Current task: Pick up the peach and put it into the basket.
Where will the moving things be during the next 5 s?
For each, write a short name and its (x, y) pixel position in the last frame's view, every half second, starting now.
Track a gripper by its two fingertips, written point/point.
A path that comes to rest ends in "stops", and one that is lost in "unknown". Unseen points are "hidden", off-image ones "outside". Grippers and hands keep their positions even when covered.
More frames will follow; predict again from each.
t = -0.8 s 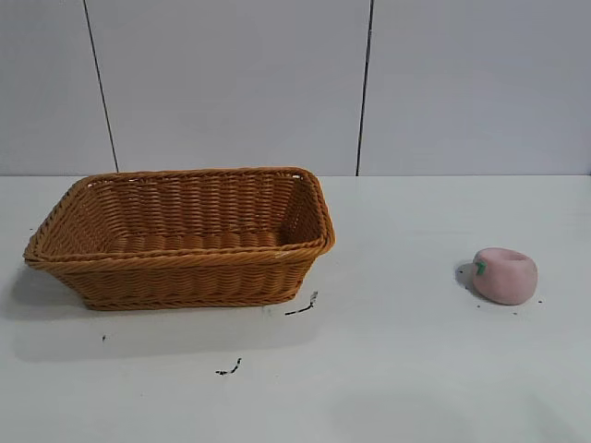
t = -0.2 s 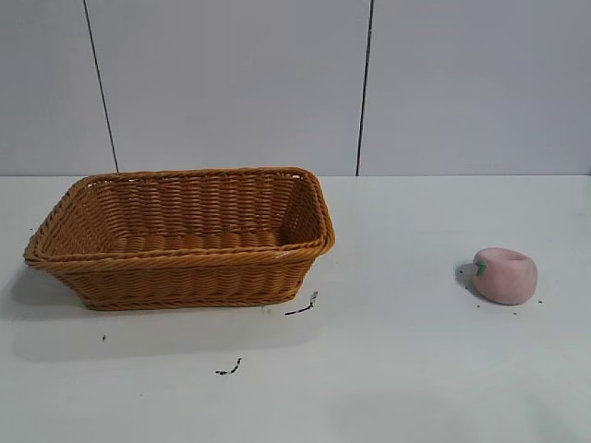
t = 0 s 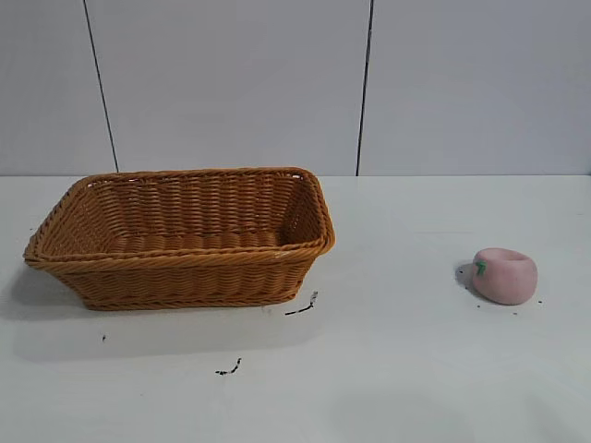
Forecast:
pink peach: (505, 276) (505, 276) (505, 276) (505, 276) (507, 272) (511, 213) (468, 105) (371, 74) (247, 178) (211, 232) (213, 241)
black robot gripper: outside outside (534, 163)/(589, 166) (493, 242)/(572, 245) (491, 275)/(545, 272) (508, 215)/(534, 205) (465, 106)/(491, 93) (368, 75)/(393, 60) (244, 183)/(265, 169) (178, 218)/(237, 201) (196, 127)/(275, 118)

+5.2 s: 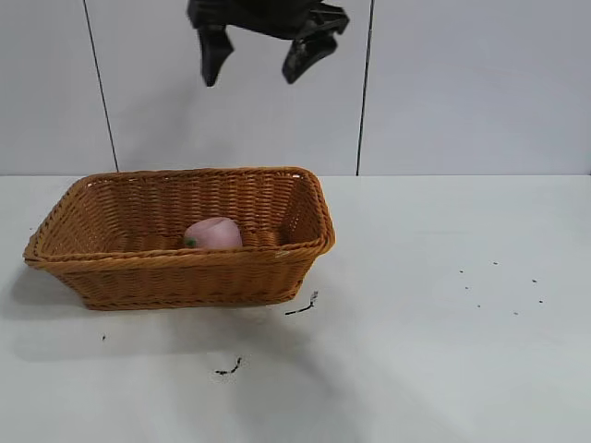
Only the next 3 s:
black robot gripper: (210, 86)/(290, 82) (390, 82)/(463, 84) (440, 67)/(520, 70) outside outside outside outside

